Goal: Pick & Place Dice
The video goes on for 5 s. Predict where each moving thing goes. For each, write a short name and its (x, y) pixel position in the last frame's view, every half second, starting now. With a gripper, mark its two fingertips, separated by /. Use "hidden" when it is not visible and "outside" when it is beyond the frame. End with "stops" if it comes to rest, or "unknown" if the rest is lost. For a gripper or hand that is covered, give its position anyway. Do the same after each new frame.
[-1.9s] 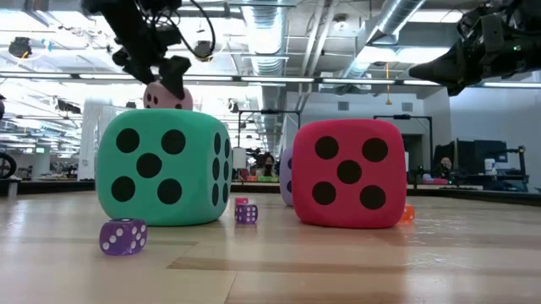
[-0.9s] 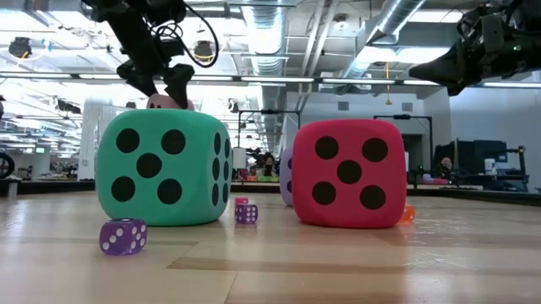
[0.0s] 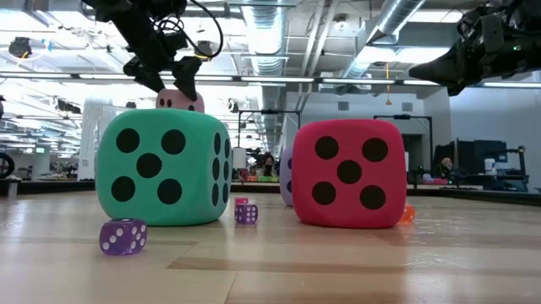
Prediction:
light pink foam die: (180, 111) (176, 109) (174, 108) (172, 110) (166, 114) (161, 118) (158, 119) (159, 118) (160, 117) stops
robot's left gripper: (170, 96)/(195, 99) (163, 92)/(189, 98) (162, 93)/(189, 97) (162, 93)/(189, 97) (168, 105)/(188, 109) (155, 107)/(170, 117) (154, 108)/(171, 117) (152, 105)/(169, 116) (157, 103)/(174, 113) (159, 102)/(173, 113) (161, 101)/(176, 112)
robot's right gripper: (410, 75)/(410, 75) (410, 75)/(410, 75) (410, 75)/(410, 75) (410, 75)/(410, 75) (410, 75)/(410, 75) (410, 75)/(410, 75) (410, 72)/(410, 72) (398, 46)/(398, 46) (366, 42)/(366, 42) (318, 66)/(318, 66) (268, 71)/(268, 71)

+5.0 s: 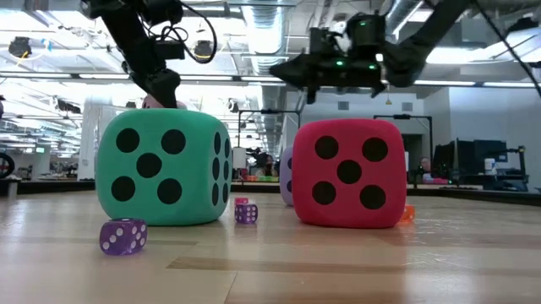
light pink foam die: (164, 117) hidden hidden (205, 126) (206, 122) (207, 122) (206, 132) hidden hidden hidden hidden
clear plastic container: (156, 152) (156, 152) (160, 152) (168, 152) stops
robot's left gripper: (161, 101)/(176, 112) (181, 102)/(194, 108) (199, 117)/(210, 120) (205, 111)/(214, 115) (205, 107)/(215, 112) (205, 104)/(214, 109) (201, 98)/(210, 104) (187, 80)/(198, 82) (181, 88)/(192, 88) stops
robot's right gripper: (268, 71)/(268, 71) (240, 81)/(240, 81) (242, 83)/(242, 83) (241, 83)/(241, 83) (232, 74)/(232, 74) (208, 86)/(208, 86) (197, 102)/(197, 102) (213, 79)/(213, 79) (210, 78)/(210, 78) (221, 97)/(221, 97) (265, 77)/(265, 77)

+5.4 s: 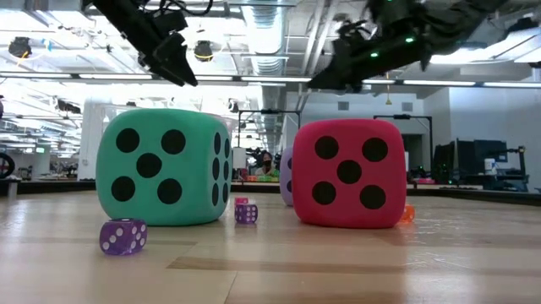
robot's left gripper: (184, 84)/(196, 84) (192, 73)/(207, 71) (193, 73)/(208, 70) (197, 65)/(213, 62) (197, 66)/(214, 60) (197, 65)/(214, 60) (234, 66)/(245, 51) (274, 84)/(280, 72) (305, 97)/(308, 92) (332, 105)/(328, 95) (333, 111)/(326, 99)
robot's right gripper: (306, 86)/(306, 86) (352, 75)/(352, 75) (384, 68)/(384, 68) (397, 59)/(397, 59) (397, 69)/(397, 69) (397, 68)/(397, 68) stops

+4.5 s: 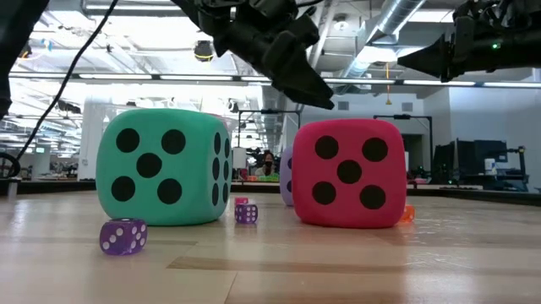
robot's left gripper: (332, 104)/(330, 93) (334, 109)/(327, 97) (330, 139)/(323, 132) (322, 151)/(317, 146) (321, 130)/(320, 127) (319, 138)/(317, 135) (317, 143)/(315, 139) (318, 143)/(318, 140) (318, 134)/(317, 129) (314, 143)/(315, 139) (309, 150)/(312, 145)

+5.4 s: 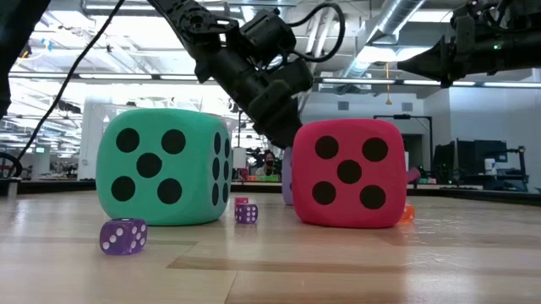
lavender foam die: (309, 176) (308, 176) (309, 176) (309, 176) (309, 176) (310, 176) (310, 176) (272, 117) (234, 58) (198, 61) (163, 73)
robot's left gripper: (312, 160)/(315, 157) (302, 181)/(303, 181) (311, 174)/(314, 173) (312, 173)/(314, 172) (313, 171)/(318, 169) (316, 169)/(322, 165) (316, 168)/(322, 165) (299, 96)/(308, 91) (229, 50)/(247, 54) (179, 33)/(204, 40) (154, 63)/(182, 74)

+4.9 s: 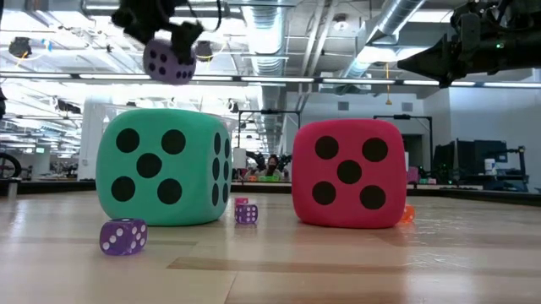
lavender foam die: (169, 63) (150, 104) (149, 113) hidden hidden hidden hidden hidden hidden hidden hidden
robot's left gripper: (160, 53)/(187, 62) (142, 95)/(171, 105) (141, 102)/(171, 112) (141, 113)/(171, 120) (146, 102)/(175, 105) (176, 76)/(200, 70) (220, 56)/(232, 38) (257, 69)/(262, 50) (284, 64)/(283, 42) (288, 53)/(285, 26) (277, 45)/(272, 17)

